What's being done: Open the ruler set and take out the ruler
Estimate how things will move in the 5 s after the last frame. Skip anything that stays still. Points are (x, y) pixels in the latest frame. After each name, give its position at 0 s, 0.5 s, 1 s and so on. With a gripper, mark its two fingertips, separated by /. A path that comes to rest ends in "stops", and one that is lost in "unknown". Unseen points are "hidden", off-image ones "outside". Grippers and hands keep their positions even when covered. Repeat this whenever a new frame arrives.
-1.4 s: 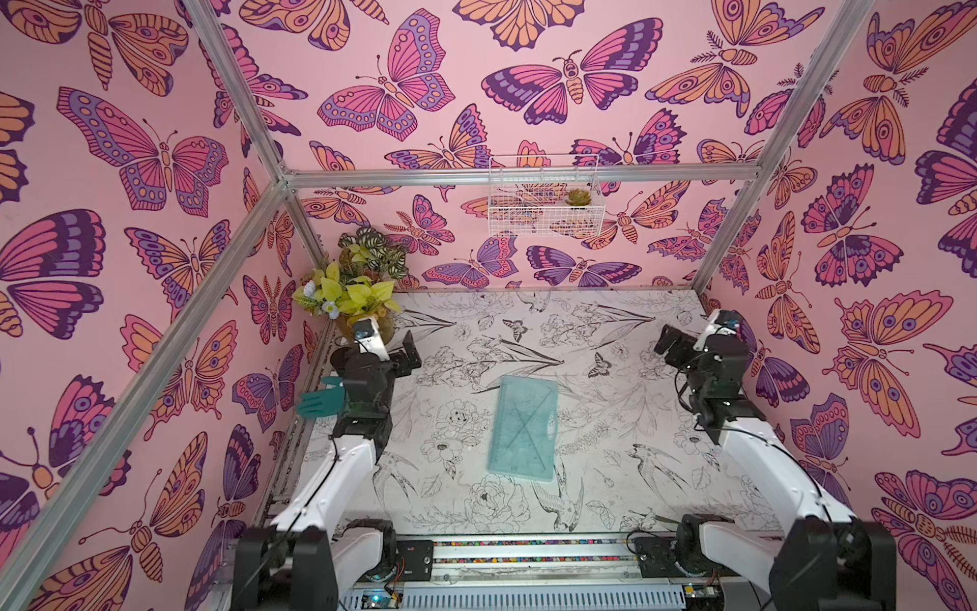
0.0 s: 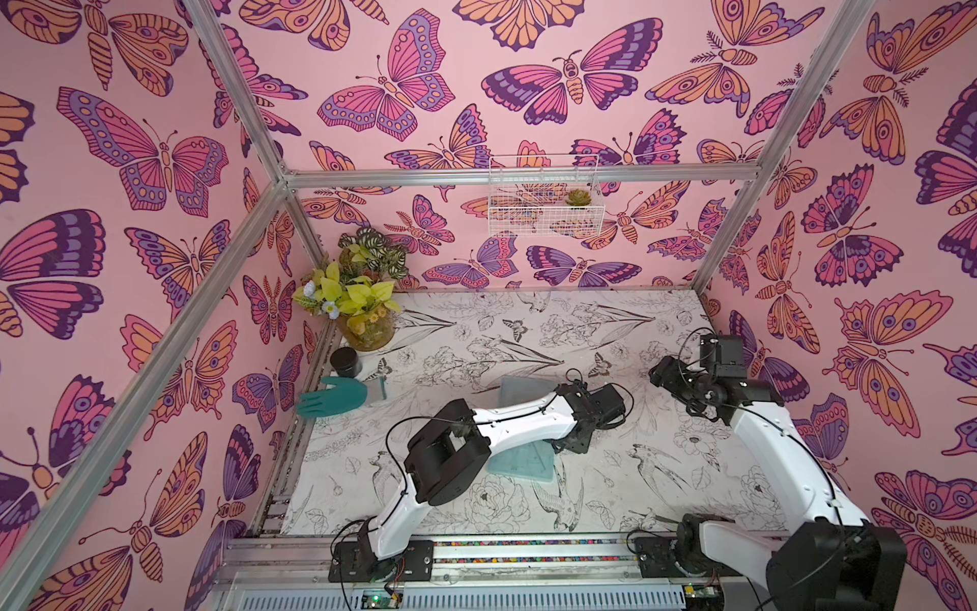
robot's left gripper: (554, 434)/(571, 441) (552, 436)/(566, 442) (559, 438)/(562, 439) (552, 436)/(554, 438) (546, 442)/(548, 443) (557, 430)/(559, 431) stops
robot's right gripper: (650, 371)/(676, 388) (650, 371)/(675, 388) (649, 371)/(675, 388) (636, 372)/(659, 388) (617, 382)/(632, 396) (583, 396)/(593, 406) (572, 388)/(580, 398) (564, 385)/(570, 391) stops

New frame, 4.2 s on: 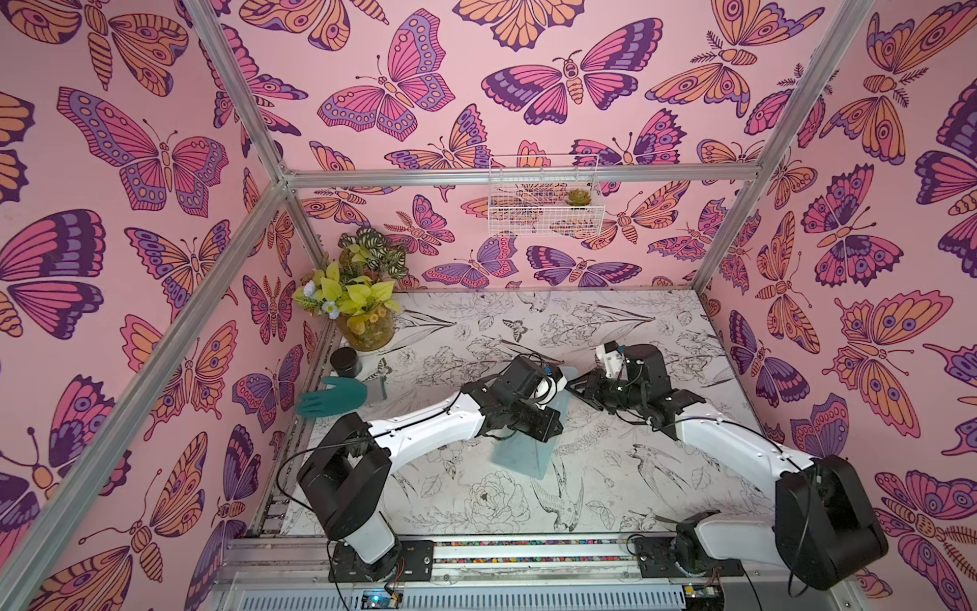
translucent teal ruler case: (533, 422) (533, 421) (533, 419) (532, 418) (522, 415) (507, 411) (498, 409) (511, 412) (518, 412) (518, 410) (528, 410)
robot's left gripper: (560, 430)/(562, 431) (557, 430)/(559, 431) (557, 429)/(559, 430) (558, 427)/(560, 428) (558, 422)/(560, 424) (547, 418)/(549, 420) (524, 420)/(526, 421) (544, 422)/(546, 423) (542, 413)/(544, 414) (541, 404)/(543, 404) (554, 414)/(556, 414)
robot's right gripper: (565, 386)/(569, 389) (565, 386)/(569, 389) (566, 385)/(571, 387) (569, 383)/(575, 386) (572, 380)/(577, 383) (576, 384)/(581, 386) (579, 392)/(588, 396) (583, 387)/(593, 395) (578, 385)/(584, 391) (577, 400)/(582, 404) (575, 398)/(581, 403)

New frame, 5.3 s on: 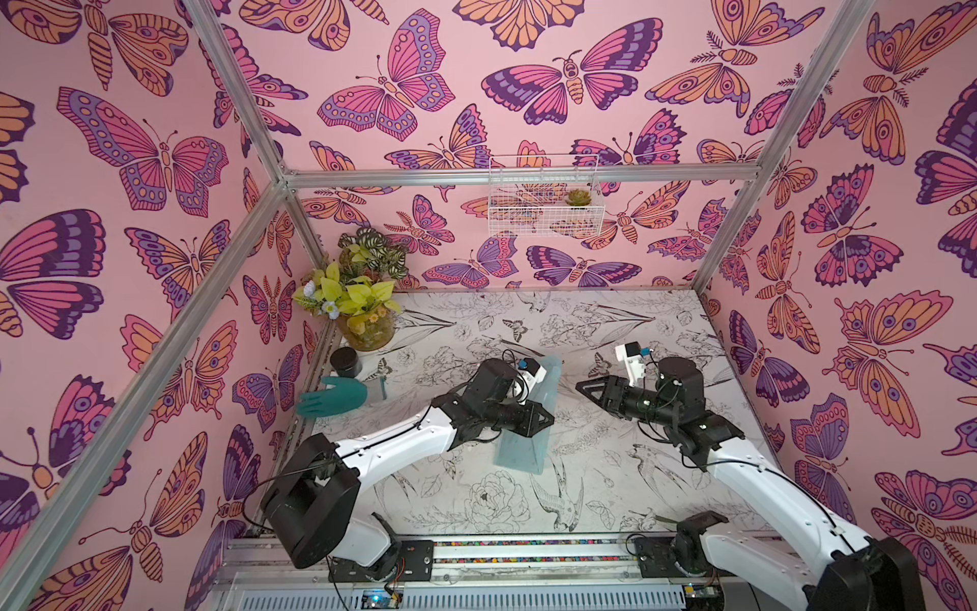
robot's right gripper: (577, 386)/(584, 391) (570, 378)/(576, 383) (561, 377)/(566, 381) (561, 377)/(562, 378) (555, 375)/(559, 378) (553, 375)/(557, 377) (555, 377)/(555, 377) (561, 380)/(568, 382) (577, 392)/(586, 394) (569, 426)/(573, 427) (558, 431)/(565, 432)

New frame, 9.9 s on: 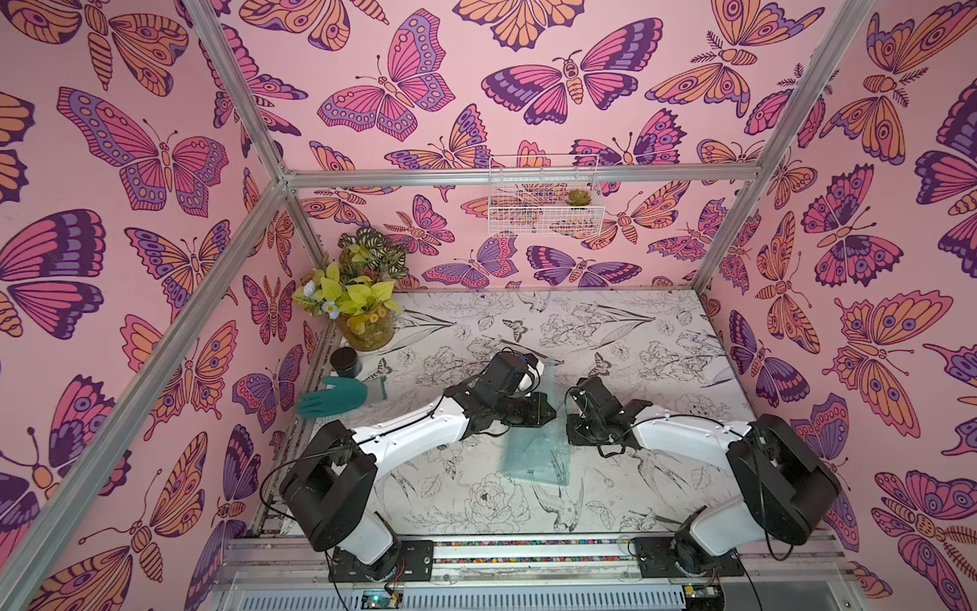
robot's left gripper: (553, 415)/(556, 415) (553, 415)/(555, 415) (553, 417)/(555, 417) (553, 417)/(555, 417) (536, 414)/(563, 414) (520, 402)/(554, 401) (448, 375)/(484, 369) (425, 402)/(462, 394) (413, 412)/(449, 402) (468, 411)/(505, 412) (482, 413)/(519, 415)
robot's right gripper: (568, 432)/(576, 432) (560, 426)/(574, 427) (553, 436)/(566, 437) (537, 448)/(549, 448) (528, 442)/(541, 442) (526, 437)/(538, 436) (503, 426)/(515, 424) (461, 425)/(474, 423) (472, 425)/(490, 420) (547, 385)/(564, 383) (545, 402)/(561, 401)

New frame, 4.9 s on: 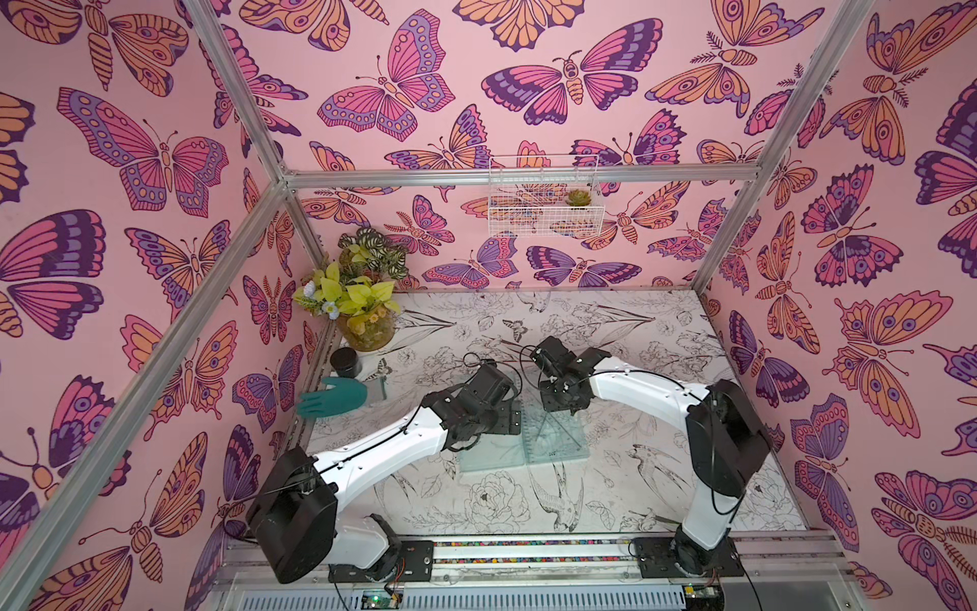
clear triangle ruler: (539, 419) (539, 419) (539, 419) (537, 419) (535, 418) (533, 417) (536, 413) (559, 407) (600, 399) (631, 393) (627, 385)
robot's left gripper: (481, 414)/(518, 416) (480, 415)/(518, 416) (479, 413)/(516, 414) (476, 415)/(514, 416) (475, 415)/(512, 416) (473, 415)/(510, 416) (474, 415)/(511, 417) (474, 416)/(511, 417) (490, 412)/(527, 420) (513, 412)/(548, 426) (516, 415)/(552, 430)
robot's right gripper: (548, 401)/(564, 399) (542, 399)/(558, 399) (541, 394)/(555, 396) (541, 393)/(552, 394) (540, 392)/(551, 393) (542, 391)/(550, 392) (543, 388)/(552, 389) (544, 384)/(552, 385) (598, 368)/(606, 371) (646, 372)/(654, 376) (638, 367)/(646, 371)

